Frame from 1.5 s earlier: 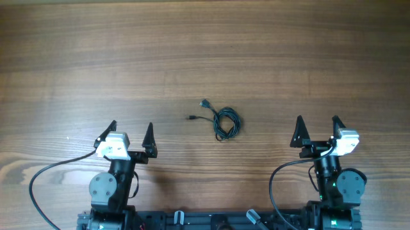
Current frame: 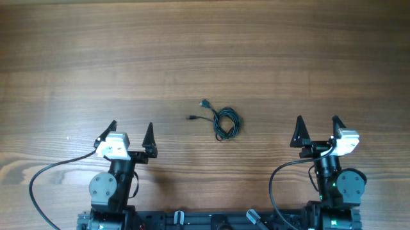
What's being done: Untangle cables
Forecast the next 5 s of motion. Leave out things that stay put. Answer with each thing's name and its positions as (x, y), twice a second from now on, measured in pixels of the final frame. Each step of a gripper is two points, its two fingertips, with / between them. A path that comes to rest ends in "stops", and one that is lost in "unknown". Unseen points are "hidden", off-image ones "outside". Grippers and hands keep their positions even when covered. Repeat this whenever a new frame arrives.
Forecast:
black coiled cable bundle: (223, 121) (223, 121) (223, 121) (223, 121) (223, 121) (220, 124) (199, 135) (199, 135) (201, 134) (208, 130) (221, 125)
robot's left gripper: (116, 121)/(150, 123) (112, 114)/(148, 118) (118, 100)/(155, 113) (194, 92)/(220, 101) (208, 122)/(223, 121) (211, 122)/(211, 122) (177, 115)/(206, 127) (188, 128)/(213, 119) (211, 131)/(226, 130) (220, 121)/(221, 121) (222, 114)/(222, 113)

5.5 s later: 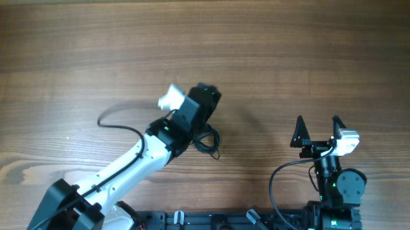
black coiled cable bundle: (204, 139) (204, 139) (204, 138) (206, 127) (205, 128) (205, 128) (206, 125) (201, 109) (202, 104) (206, 106) (227, 115)
robot's left gripper: (201, 114)/(214, 89) (190, 105)/(203, 126) (200, 127)/(200, 127) (199, 118)/(199, 118) (179, 128)/(205, 114) (186, 130)/(199, 129) (191, 124)/(191, 124) (188, 111)/(189, 111) (192, 110)/(193, 109) (197, 116)/(197, 115) (214, 118)/(215, 118)
robot's right gripper: (300, 116)/(333, 116) (300, 116)/(333, 116) (300, 116)/(333, 116) (300, 116)/(333, 116) (300, 116)/(333, 116) (300, 116)/(333, 116) (300, 116)/(333, 116) (270, 131)/(281, 130) (230, 146)/(238, 139) (215, 137)/(215, 137) (217, 129)/(217, 129)

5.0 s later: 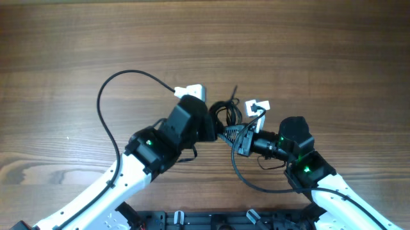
black coiled cable bundle: (227, 115) (224, 118) (216, 114) (223, 122) (217, 116) (225, 123) (233, 137) (230, 127) (229, 122) (239, 133) (230, 128)
robot's left gripper: (214, 118)/(215, 118) (220, 124)/(220, 124) (200, 109)/(200, 109) (212, 119)/(213, 120) (205, 114)/(205, 114) (218, 120)/(218, 120) (220, 133)/(220, 134) (217, 122)/(218, 122) (217, 120)/(218, 120) (229, 135)/(229, 135) (218, 133)/(218, 133)
robot's right gripper: (217, 129)/(217, 129) (225, 121)/(225, 121) (235, 122)/(247, 119) (247, 119)/(269, 124) (244, 124)/(250, 127) (223, 102)/(224, 110) (247, 85)/(247, 88) (234, 117)/(237, 112) (234, 110)/(241, 113) (240, 94)/(244, 93) (264, 85)/(270, 92)

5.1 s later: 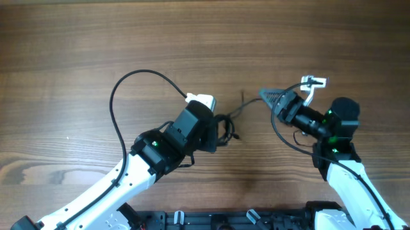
black coiled cable bundle: (227, 126) (220, 107) (224, 112) (233, 123) (237, 126) (238, 130) (235, 130) (232, 121) (231, 122) (231, 117) (234, 118)
robot's left gripper: (213, 128)/(214, 128) (204, 109)/(204, 109) (210, 111)/(210, 111) (224, 123)/(225, 124) (226, 125)/(226, 125) (232, 126)/(232, 126) (224, 135)/(225, 136) (223, 122)/(223, 122) (224, 124)/(225, 124) (224, 118)/(225, 118) (222, 118)/(222, 118)
robot's right gripper: (259, 93)/(264, 100) (243, 127)/(253, 143) (246, 105)/(248, 116) (233, 104)/(232, 118) (236, 97)/(232, 112) (241, 88)/(238, 102) (273, 74)/(275, 84) (230, 111)/(231, 121) (232, 94)/(228, 116) (236, 87)/(229, 111) (238, 85)/(229, 109)

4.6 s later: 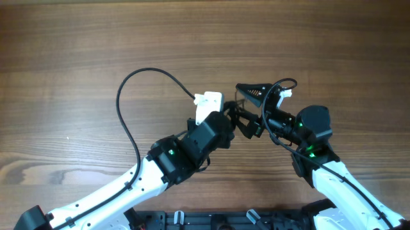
black coiled cable bundle: (231, 116) (235, 118) (240, 136) (238, 138) (234, 134) (240, 129) (243, 121) (240, 123) (235, 123) (226, 114) (227, 111)
robot's left gripper: (220, 117)/(221, 117) (224, 120)/(225, 120) (234, 139)/(235, 139) (219, 141)/(219, 141) (205, 132)/(206, 132) (221, 132)/(221, 133) (190, 120)/(222, 129) (222, 125)/(242, 138) (226, 126)/(227, 126) (212, 115)/(212, 115) (222, 113)/(222, 113)
robot's right gripper: (236, 87)/(229, 111) (239, 83)/(230, 107) (254, 74)/(245, 97) (262, 85)/(266, 103) (248, 116)/(256, 136) (236, 114)/(239, 130) (244, 102)/(244, 102) (238, 115)/(239, 114) (247, 119)/(247, 119) (259, 132)/(259, 132) (247, 110)/(257, 107)

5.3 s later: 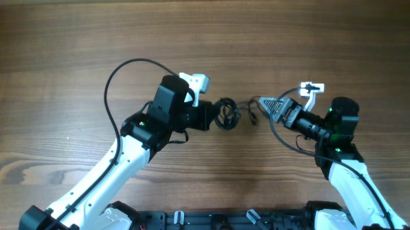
black coiled cable bundle: (231, 113) (225, 113) (225, 121) (232, 128) (240, 132) (246, 136) (244, 135) (236, 128) (225, 119) (225, 117) (228, 112)
robot's left gripper: (218, 110)/(218, 110) (206, 111)/(206, 111) (210, 125)/(210, 125) (219, 133)/(219, 132) (205, 130)/(227, 119) (227, 129)/(236, 135) (235, 136)/(236, 136) (211, 120)/(211, 120) (214, 123)/(214, 123) (215, 119)/(215, 119) (219, 115)/(219, 115)
robot's right gripper: (261, 99)/(270, 105) (259, 99)/(267, 112) (235, 133)/(244, 115) (228, 133)/(229, 132) (248, 118)/(249, 118) (249, 130)/(249, 129) (249, 130)/(249, 129) (249, 119)/(257, 118) (235, 125)/(242, 115) (228, 133)/(232, 127) (229, 131)/(232, 127)

